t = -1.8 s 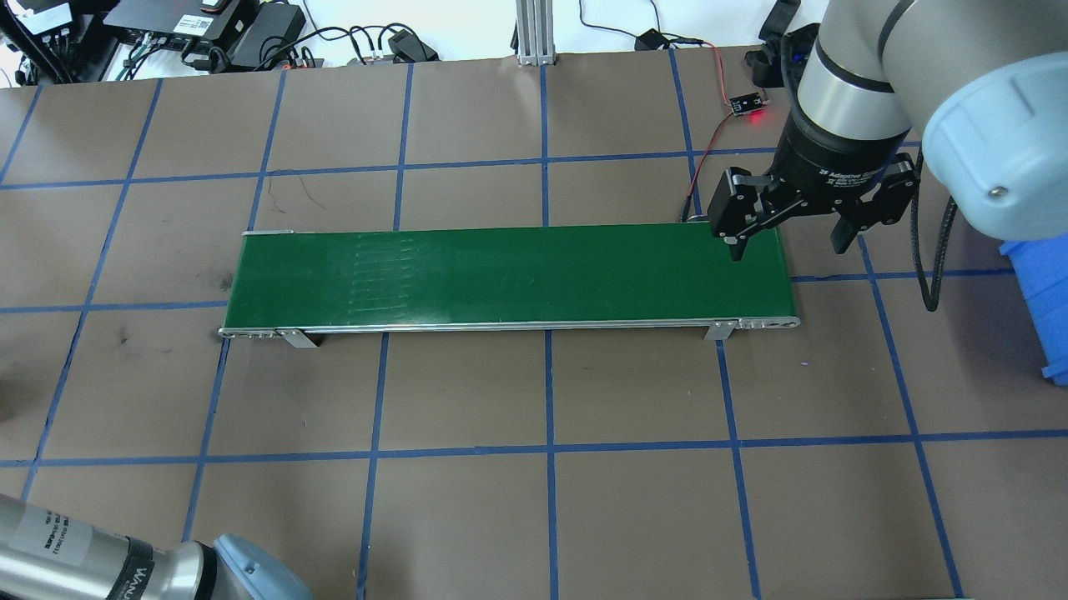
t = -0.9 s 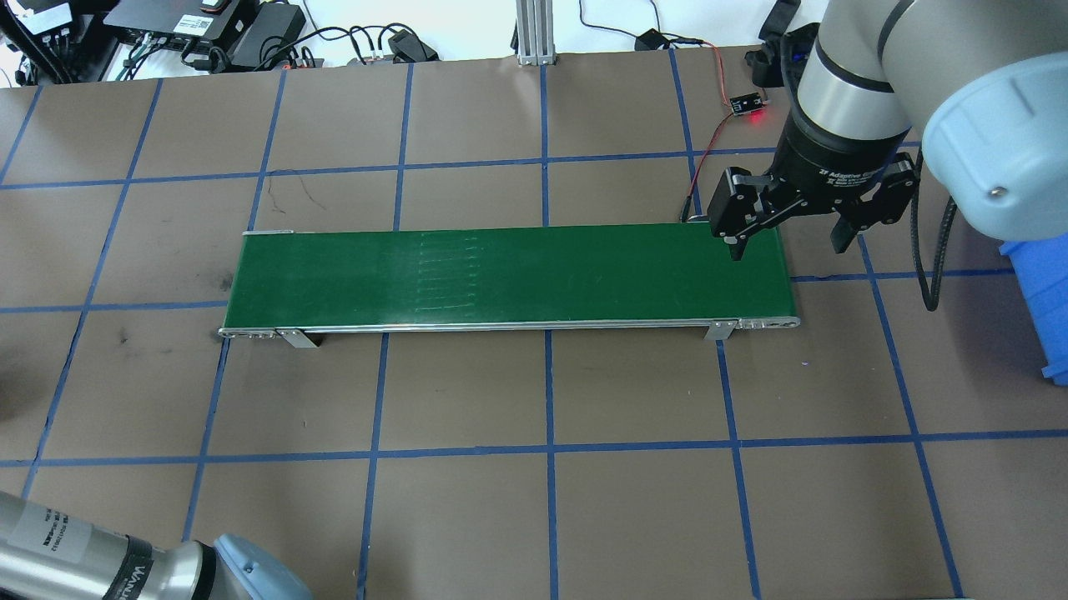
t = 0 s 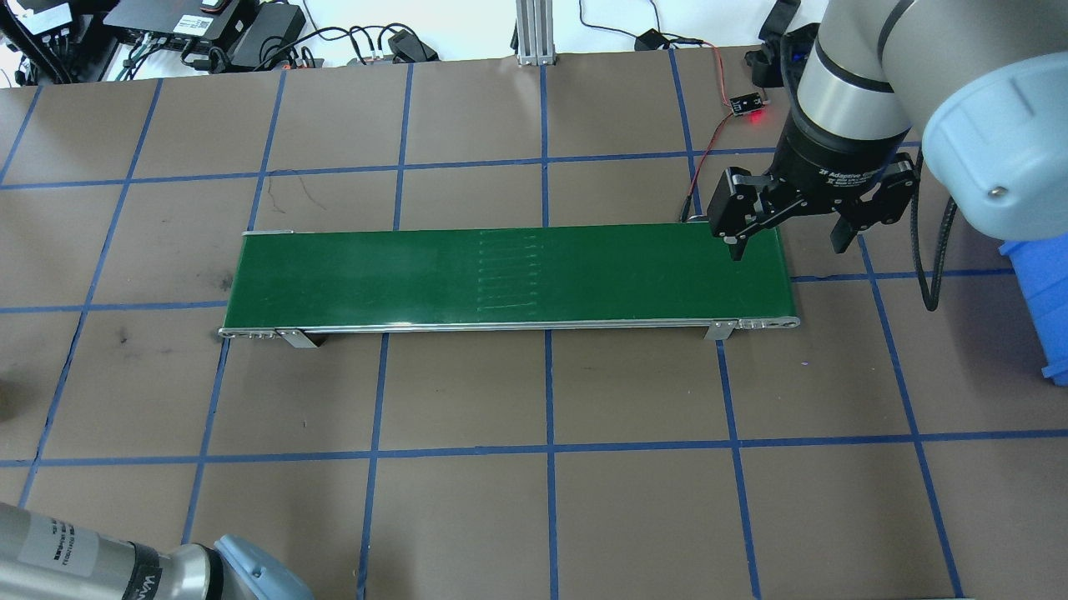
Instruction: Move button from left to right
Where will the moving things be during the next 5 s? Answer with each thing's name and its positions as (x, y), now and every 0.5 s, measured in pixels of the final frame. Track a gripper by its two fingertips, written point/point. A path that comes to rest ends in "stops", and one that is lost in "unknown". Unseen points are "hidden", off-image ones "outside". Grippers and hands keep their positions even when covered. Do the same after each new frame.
green push button with white body: hidden hidden hidden (85, 195) (161, 212) (251, 252) (267, 265) (273, 267) (278, 268) (295, 270) (328, 270)
left gripper: outside outside outside (77, 184)/(85, 196) (152, 201)/(157, 215) (246, 238)/(244, 255) (261, 252)/(259, 270) (266, 253)/(265, 272) (272, 254)/(270, 273) (274, 248)/(272, 283) (275, 237)/(271, 293)

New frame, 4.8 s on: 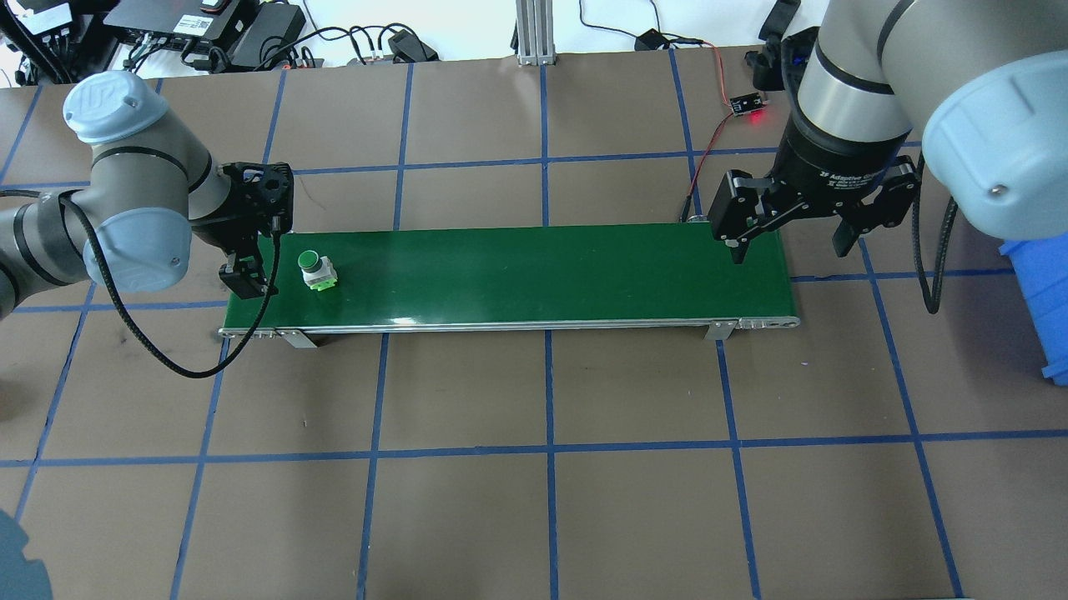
green push button with white body: (315, 270) (345, 270) (395, 269) (430, 267) (459, 267) (513, 265) (545, 265) (594, 263) (626, 263) (655, 262) (713, 247)
left gripper: (275, 238)/(272, 293) (274, 235)/(271, 291) (293, 211)/(320, 250) (270, 184)/(340, 201) (235, 167)/(324, 178) (209, 160)/(307, 172) stops
right gripper: (738, 262)/(839, 255) (737, 261)/(839, 255) (724, 249)/(823, 243) (703, 247)/(794, 240) (687, 259)/(768, 254) (654, 260)/(726, 262) (651, 256)/(719, 267) (624, 254)/(689, 270) (612, 259)/(678, 271) (636, 262)/(692, 266) (698, 256)/(729, 243)

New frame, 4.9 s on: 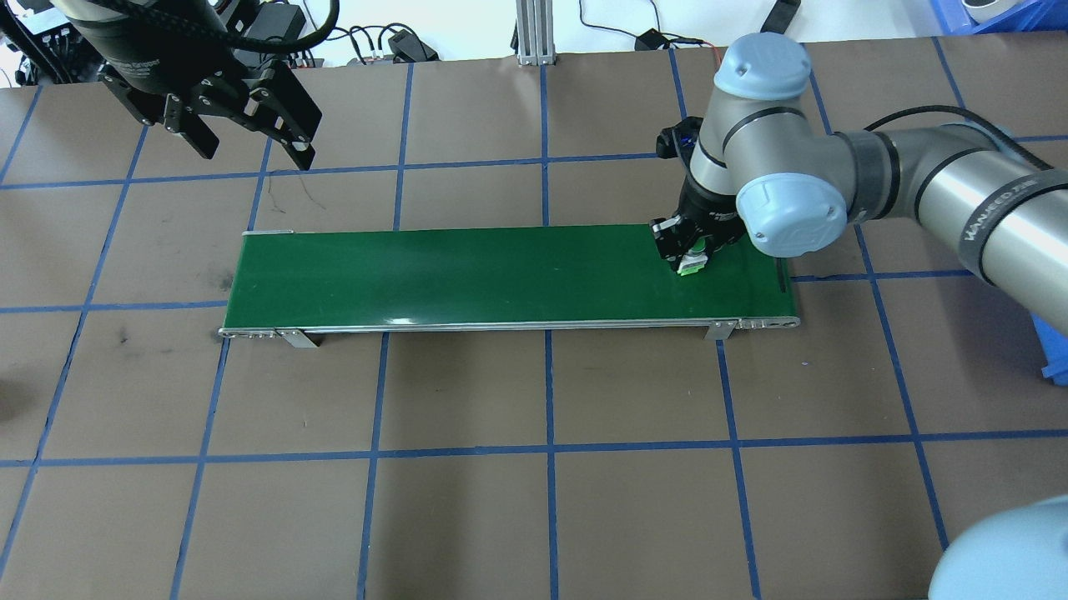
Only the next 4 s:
green push button with white body: (691, 257) (811, 207) hidden hidden hidden hidden hidden hidden hidden
right gripper: (676, 265)/(708, 253) (796, 215)/(823, 198) outside outside outside outside (1028, 205)/(1066, 170) (881, 201)/(962, 160) (787, 201)/(882, 179)

